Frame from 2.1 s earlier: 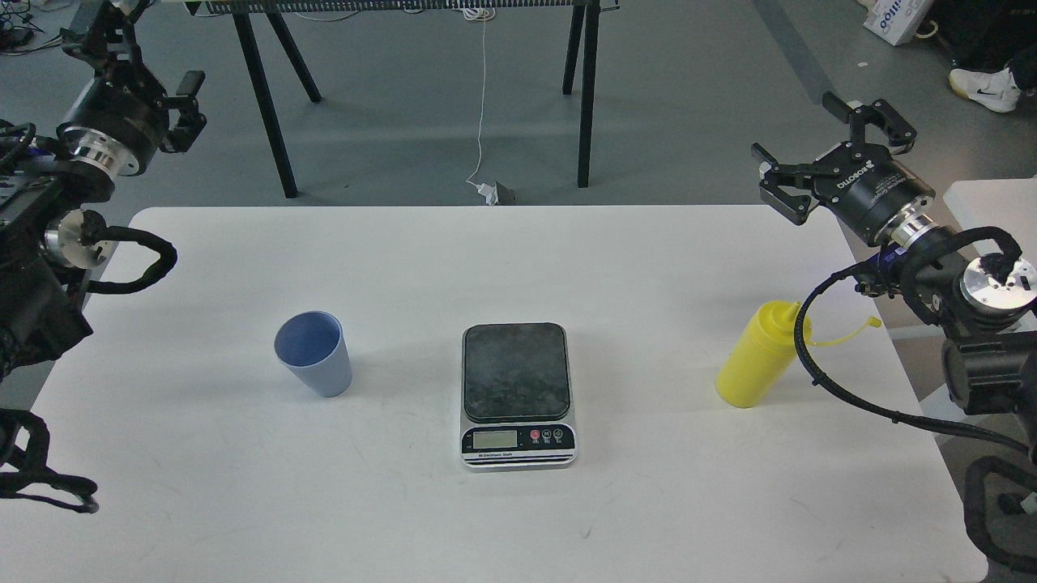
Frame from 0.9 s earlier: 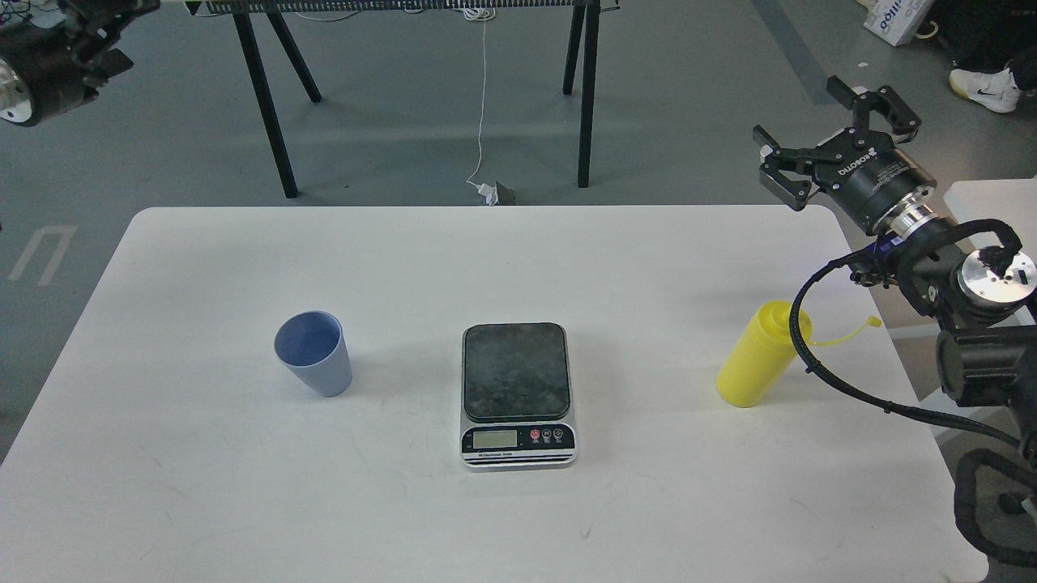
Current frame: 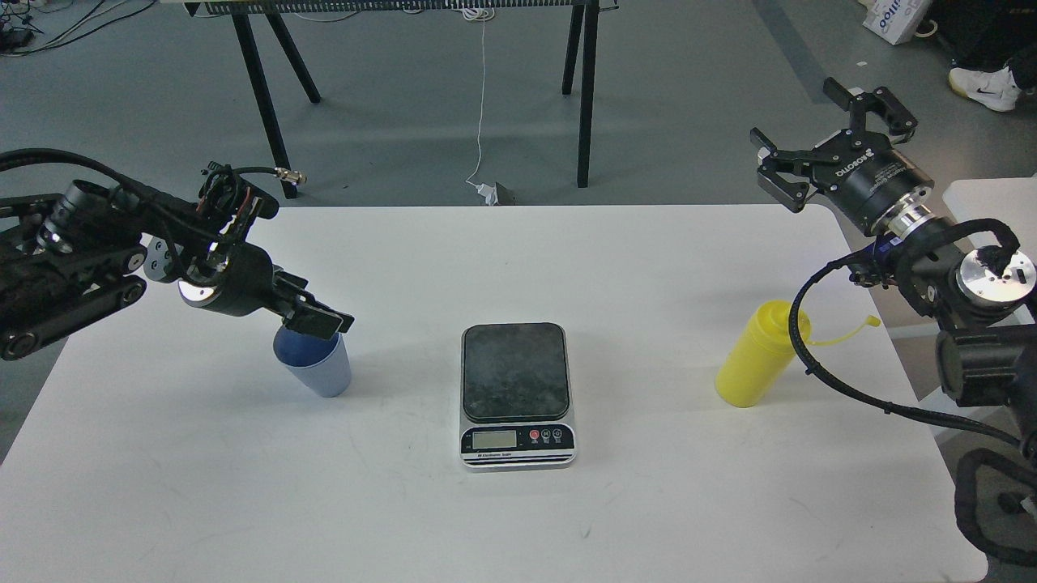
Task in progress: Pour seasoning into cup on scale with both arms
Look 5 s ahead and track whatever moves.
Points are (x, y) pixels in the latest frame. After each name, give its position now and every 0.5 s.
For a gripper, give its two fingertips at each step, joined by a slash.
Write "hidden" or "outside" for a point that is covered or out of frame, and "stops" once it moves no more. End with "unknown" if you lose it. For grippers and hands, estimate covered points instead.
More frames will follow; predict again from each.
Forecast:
blue plastic cup: (314, 353) (314, 353) (314, 353) (315, 354) (322, 337) (423, 299) (509, 309) (501, 344) (507, 354) (520, 337) (520, 337)
robot's left gripper: (350, 328)/(309, 293) (329, 332)/(286, 299) (327, 349)/(285, 318) (312, 348)/(302, 341) (308, 337)/(308, 337) (388, 223)/(388, 223) (503, 329)/(502, 328) (492, 330)/(490, 328) (504, 346)/(487, 331) (510, 329)/(475, 304) (480, 67)/(445, 93)
robot's right gripper: (828, 82)/(759, 127) (826, 85)/(758, 130) (828, 86)/(760, 130) (831, 87)/(763, 131) (831, 83)/(762, 127) outside outside outside outside outside outside

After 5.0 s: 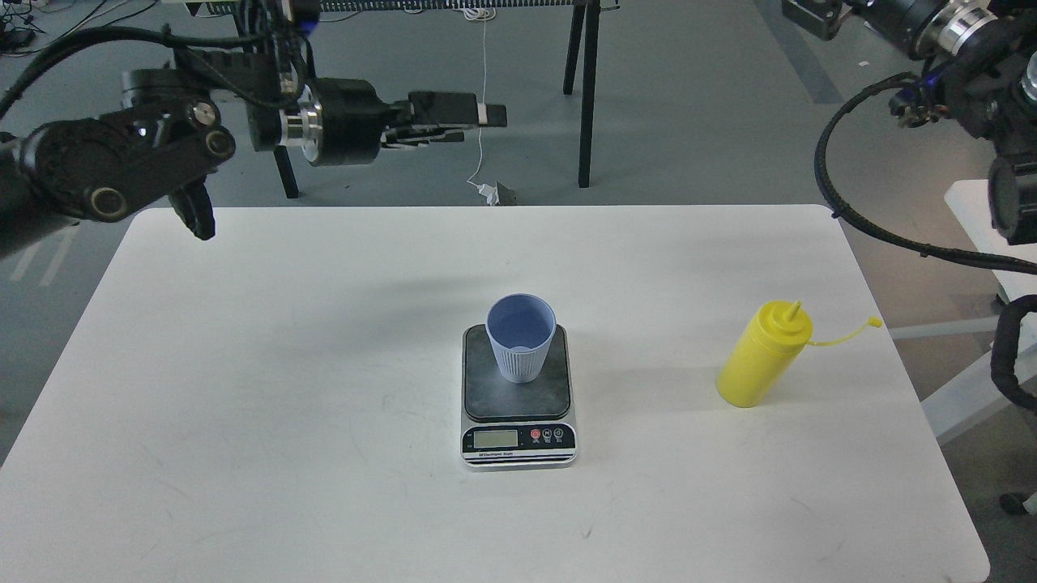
yellow squeeze bottle: (762, 353) (762, 353) (762, 353) (762, 353) (762, 353) (762, 353) (754, 353) (799, 141) (684, 141) (555, 148) (544, 184)
robot's left gripper: (501, 115)/(462, 130) outside (309, 15)/(320, 79) (304, 32)/(315, 94) (303, 52)/(313, 113) (301, 55)/(312, 115) (299, 63)/(310, 122) (299, 65)/(310, 124) (241, 32)/(275, 95) (203, 83)/(246, 140) (188, 94)/(237, 149)
robot's right gripper: outside outside/(997, 28) (952, 328)/(883, 350) (848, 396)/(790, 416) (813, 374)/(756, 395) (785, 353)/(732, 378) (742, 361)/(737, 363) (791, 177)/(790, 178) (619, 48)/(620, 50) (523, 111)/(525, 111) (539, 150)/(540, 151)

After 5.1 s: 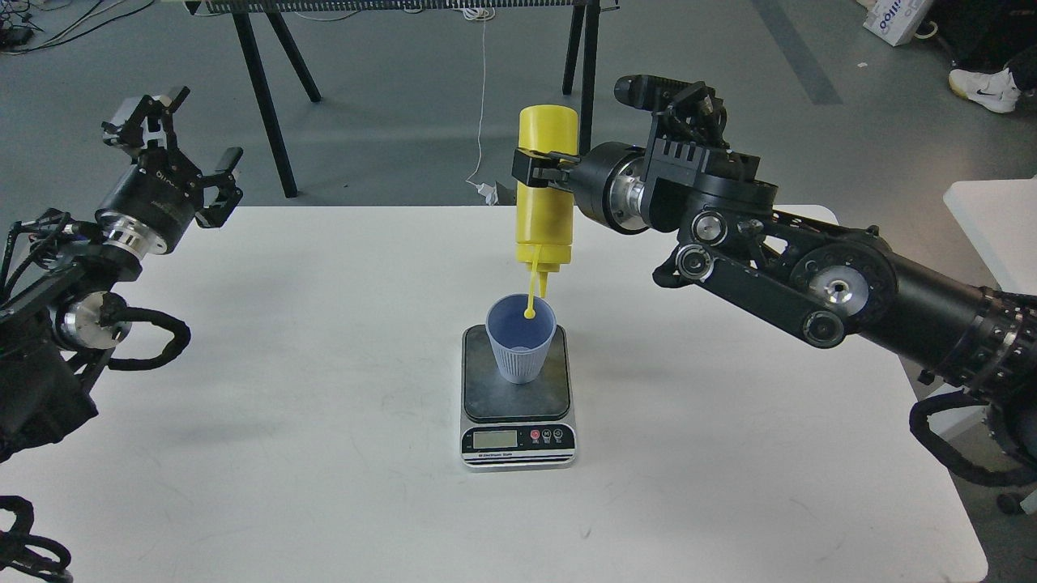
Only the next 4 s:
yellow squeeze bottle: (546, 191) (548, 194) (556, 42) (628, 119) (718, 260) (719, 313) (725, 344) (728, 353) (728, 353)
robot's left gripper: (188, 94)/(238, 149) (189, 96)/(238, 151) (141, 100)/(190, 157) (63, 82)/(119, 143) (69, 79)/(125, 140) (63, 82)/(119, 143) (62, 81)/(118, 143) (68, 82)/(123, 143) (121, 119)/(162, 178)
robot's right gripper: (539, 156)/(540, 157) (543, 159)/(544, 159) (568, 40)/(569, 42) (761, 53)/(758, 56) (711, 274)/(708, 275) (709, 343)/(701, 348) (747, 340)/(693, 371) (796, 370)/(738, 407) (898, 156)/(817, 203)

